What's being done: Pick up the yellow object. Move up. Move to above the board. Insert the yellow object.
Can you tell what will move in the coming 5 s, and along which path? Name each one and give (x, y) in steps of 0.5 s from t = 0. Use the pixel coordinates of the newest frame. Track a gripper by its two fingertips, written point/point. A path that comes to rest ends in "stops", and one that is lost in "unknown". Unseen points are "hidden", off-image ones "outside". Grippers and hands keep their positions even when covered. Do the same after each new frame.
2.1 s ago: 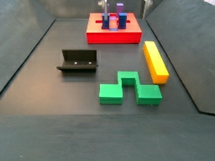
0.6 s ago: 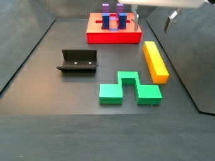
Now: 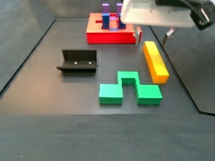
yellow rectangular bar: (156, 62) (156, 62) (156, 62) (156, 62) (156, 62) (158, 62) (161, 62) (162, 62) (162, 63) (163, 58) (171, 36)
gripper: (136, 43)/(162, 45) (141, 50)/(165, 51) (142, 54)/(165, 55) (143, 57)/(167, 58) (145, 59)/(168, 59) (146, 60)/(168, 60) (152, 60)/(162, 60) (153, 59)/(163, 59) (154, 61)/(164, 61) (151, 60)/(161, 60) (156, 45)/(168, 45)

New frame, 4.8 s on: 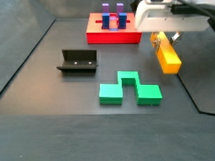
yellow rectangular bar: (165, 50) (180, 13) hidden hidden hidden hidden hidden (109, 3) (113, 6) (115, 6) (115, 6)
gripper: (156, 50)/(167, 50) (167, 15)/(181, 15) outside outside outside outside outside outside (109, 4)/(117, 5) (109, 3)/(118, 3) (110, 5)/(118, 5)

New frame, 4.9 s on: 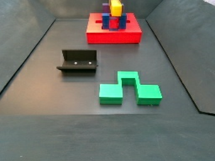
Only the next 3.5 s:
yellow rectangular bar: (115, 6) (114, 7) (113, 8) (113, 8) (112, 9) (112, 12) (113, 16) (113, 19)
gripper: (110, 4)/(118, 5) (108, 4)/(116, 5) (107, 6)/(115, 6) (110, 7)/(118, 7) (108, 7)/(116, 7) (107, 12)/(115, 12) (108, 18)/(115, 18) (108, 19)/(116, 18)

